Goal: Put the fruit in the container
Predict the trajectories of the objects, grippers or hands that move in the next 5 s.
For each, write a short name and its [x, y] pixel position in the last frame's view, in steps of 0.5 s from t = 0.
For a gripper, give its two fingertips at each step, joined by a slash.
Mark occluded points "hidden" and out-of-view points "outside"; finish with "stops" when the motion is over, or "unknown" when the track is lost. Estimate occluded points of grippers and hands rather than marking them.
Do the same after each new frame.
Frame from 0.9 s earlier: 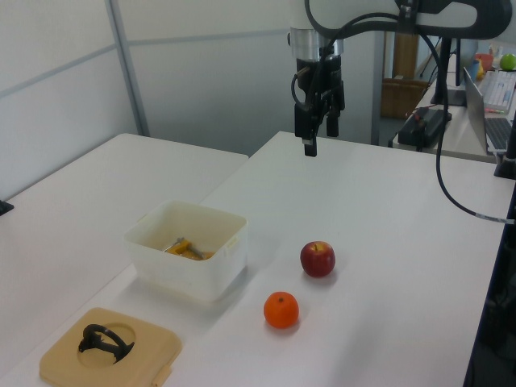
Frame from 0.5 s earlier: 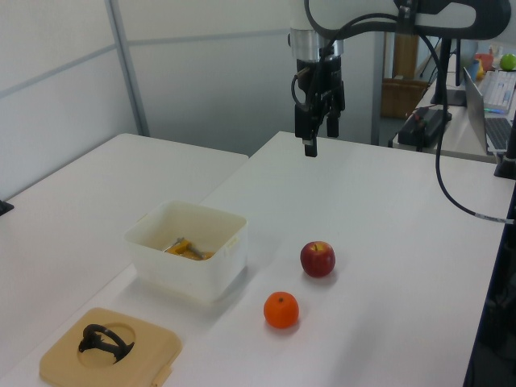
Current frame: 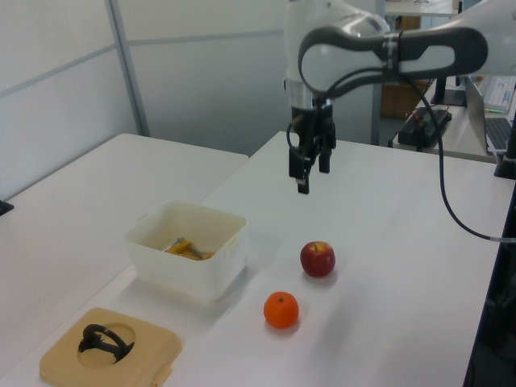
red apple: [318, 259] [318, 259] [318, 259] [317, 258] [285, 212] [240, 191] [226, 236] [221, 245] stops
orange: [281, 310] [281, 310] [281, 310] [281, 310] [281, 310] [281, 310] [281, 310] [281, 310] [281, 310] [281, 309] [268, 290]
gripper: [324, 174]/[305, 193] [333, 212]/[315, 231] [333, 240]/[316, 261] [334, 249]/[319, 268] [304, 207]/[289, 223] [245, 178]/[229, 195] [229, 195]/[208, 214] [281, 230]/[265, 255] [302, 282]/[290, 310] [289, 292]/[275, 320] [275, 283]/[263, 306]

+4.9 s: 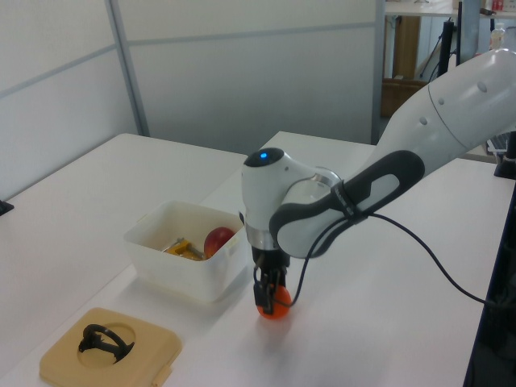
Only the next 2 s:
orange: [273, 301] [236, 224] [212, 229] [178, 247] [159, 252]
gripper: [281, 291]/[270, 314] [243, 206]/[226, 224] [225, 203]/[208, 221] [230, 186]/[209, 207] [301, 187]/[282, 212]

